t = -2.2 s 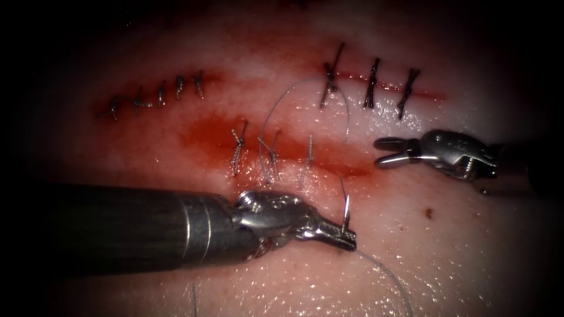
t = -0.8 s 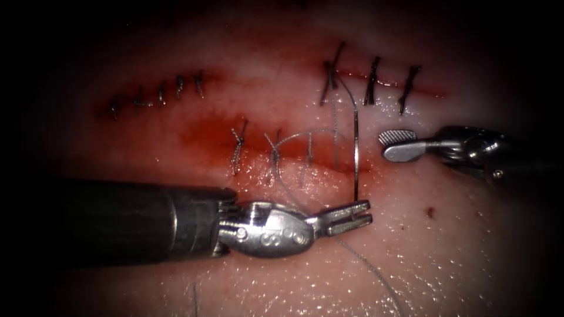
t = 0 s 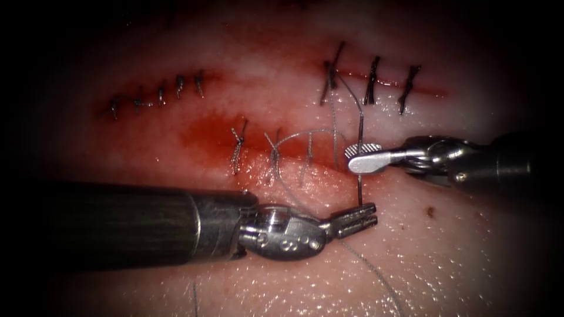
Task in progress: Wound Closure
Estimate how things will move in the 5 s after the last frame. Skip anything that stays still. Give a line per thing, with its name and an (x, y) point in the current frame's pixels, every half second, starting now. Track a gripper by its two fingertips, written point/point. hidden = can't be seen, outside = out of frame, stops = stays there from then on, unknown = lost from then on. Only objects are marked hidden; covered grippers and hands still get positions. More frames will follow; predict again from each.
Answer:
curved suture needle: (360, 162) (364, 159) (368, 155) (367, 153) (362, 150) (358, 147) (352, 147) (345, 149) stops
left gripper: (375, 207)/(376, 221) (361, 198)/(362, 210) (347, 189)/(347, 198) (339, 182)/(338, 190) (336, 176)/(334, 184) (333, 170)/(329, 178) (330, 165)/(325, 177) (328, 161)/(321, 178) (326, 157)/(318, 178) (330, 177)/(328, 200) (334, 203)/(336, 221)
right gripper: (346, 151)/(349, 165) (350, 139)/(351, 150) (353, 126)/(353, 135) (354, 119)/(352, 127) (352, 114)/(350, 123) (351, 109)/(348, 120) (347, 110)/(343, 121) (339, 115)/(336, 126) (332, 120)/(329, 132) stops

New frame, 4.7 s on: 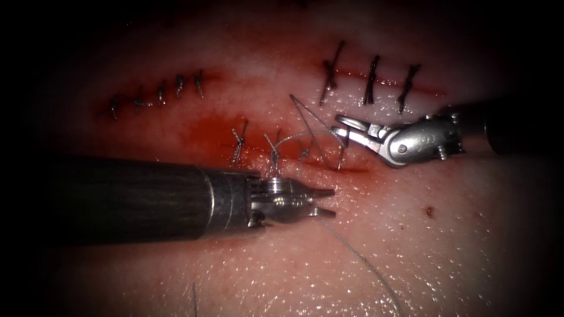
curved suture needle: (342, 149) (342, 155) (341, 158) (339, 159) (338, 159) (337, 159) (333, 162) (329, 171) (329, 195) (342, 172) (341, 177)
left gripper: (334, 192)/(336, 214) (334, 210)/(336, 225) (333, 220)/(335, 234) (333, 224)/(334, 237) (333, 225)/(334, 238) (333, 226)/(334, 238) (329, 228)/(330, 240) (314, 232)/(314, 245) (308, 231)/(309, 245) (331, 202)/(327, 220) (335, 205)/(332, 221)
right gripper: (337, 118)/(332, 130) (335, 119)/(330, 130) (332, 122)/(329, 133) (329, 124)/(327, 134) (328, 125)/(325, 134) (326, 126)/(323, 133) (320, 131)/(318, 137) (315, 141)/(313, 147) (312, 166)/(310, 172) (337, 152)/(340, 171) (348, 147)/(351, 170)

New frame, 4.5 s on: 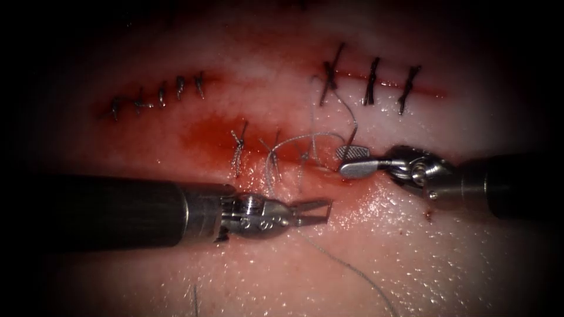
curved suture needle: (342, 172) (341, 177) (341, 182) (340, 187) (328, 236) (324, 273) (322, 292) (296, 296) (232, 273) (156, 221) (105, 182)
gray suture thread: (313, 182) (313, 185) (313, 188) (314, 190) (316, 198) (315, 204) (312, 209) (308, 210) (293, 206) (267, 196) (249, 185)
left gripper: (331, 202)/(327, 220) (335, 205)/(332, 221) (339, 208)/(337, 221) (343, 210)/(342, 222) (333, 257)/(330, 269) (312, 296)/(308, 302) (295, 316)/(290, 316) outside outside outside (106, 224)/(109, 242)
right gripper: (337, 152)/(340, 171) (348, 147)/(351, 170) (359, 141)/(361, 168) (370, 136)/(372, 167) (366, 142)/(371, 176) (358, 157)/(365, 195) (342, 174)/(348, 210) (326, 186)/(328, 206) (309, 205)/(310, 221) (268, 230)/(273, 268) (275, 219)/(279, 269)

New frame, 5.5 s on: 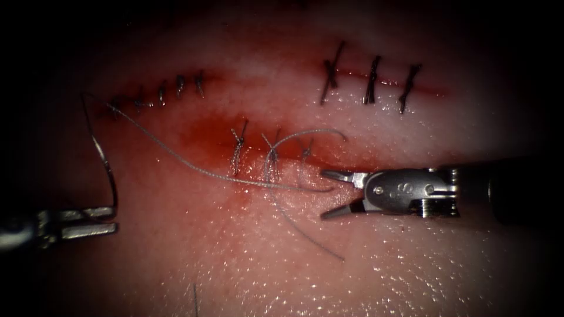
curved suture needle: (106, 165) (113, 153) (114, 155) (114, 156) (115, 157) (112, 155) (102, 148) (112, 143) (116, 146) (119, 147) (122, 148)
gray suture thread: (247, 176) (248, 181) (244, 207) (240, 232) (237, 244) (230, 245) (217, 235) (217, 222) (219, 223) (219, 223) (219, 218)
left gripper: (115, 211)/(117, 228) (125, 205)/(128, 222) (126, 207)/(129, 223) (127, 208)/(129, 224) (127, 207)/(130, 223) (123, 206)/(126, 221) (111, 200)/(112, 214) (121, 193)/(122, 207) (126, 201)/(127, 215) (130, 202)/(131, 216) (133, 203)/(133, 217)
right gripper: (321, 173)/(321, 216) (314, 206)/(314, 214) (285, 249)/(285, 256) (256, 291)/(257, 298) (235, 313)/(236, 316) (226, 303)/(232, 316) (277, 240)/(282, 279) (360, 131)/(349, 165) (366, 112)/(354, 137) (350, 113)/(347, 122) (349, 104)/(346, 110)

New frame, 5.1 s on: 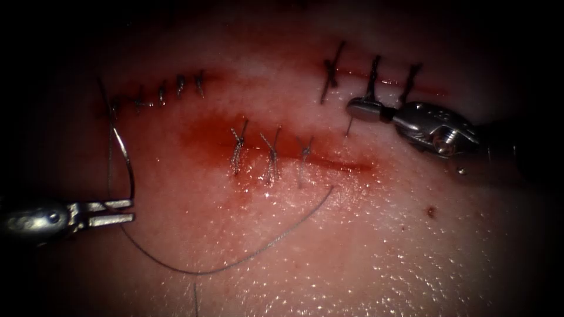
curved suture needle: (123, 148) (117, 143) (106, 204) (100, 240) (100, 240) (100, 241) (102, 241) (102, 243) (107, 243) (118, 242) (122, 242)
gray suture thread: (219, 217) (219, 215) (192, 215) (176, 216) (176, 216) (176, 215) (177, 211) (180, 206) (200, 192) (234, 170) (255, 158)
left gripper: (133, 203)/(134, 217) (123, 199)/(123, 214) (64, 185)/(84, 230) (36, 174)/(67, 239) (83, 178)/(109, 242) (134, 206)/(142, 263) (141, 202)/(144, 241) (139, 212)/(140, 228) (165, 196)/(166, 204) (210, 163)/(212, 171) (236, 142)/(239, 151)
right gripper: (349, 102)/(346, 107) (350, 99)/(347, 105) (356, 87)/(347, 109) (363, 81)/(350, 112) (367, 83)/(353, 113) (366, 86)/(352, 116) (364, 89)/(352, 119) (366, 94)/(357, 128) (361, 98)/(355, 136) (352, 102)/(348, 145) (346, 104)/(343, 144)

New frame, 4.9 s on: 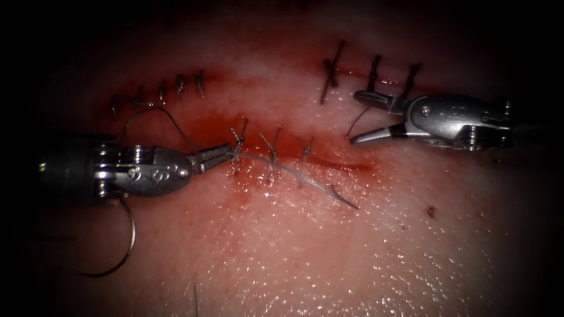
curved suture needle: (122, 242) (124, 241) (126, 242) (129, 241) (131, 241) stops
gray suture thread: (248, 160) (280, 148) (289, 147) (289, 158) (286, 161) (286, 148) (285, 144) (289, 154) (297, 155) (304, 154) (304, 150)
left gripper: (230, 146)/(233, 155) (260, 126)/(263, 135) (281, 129)/(284, 137) (297, 161)/(300, 170) (289, 169)/(292, 176) (296, 126)/(299, 136) (295, 131)/(298, 140) (308, 163)/(311, 170) (329, 166)/(331, 173) (346, 164)/(348, 172) (350, 147)/(352, 155)
right gripper: (354, 95)/(351, 141) (313, 141)/(312, 156) (300, 151)/(299, 159) (290, 125)/(289, 134) (297, 116)/(289, 163) (290, 182)/(290, 189) (286, 180)/(287, 189) (297, 144)/(301, 185) (328, 132)/(320, 165) (355, 121)/(339, 145) (366, 111)/(352, 126)

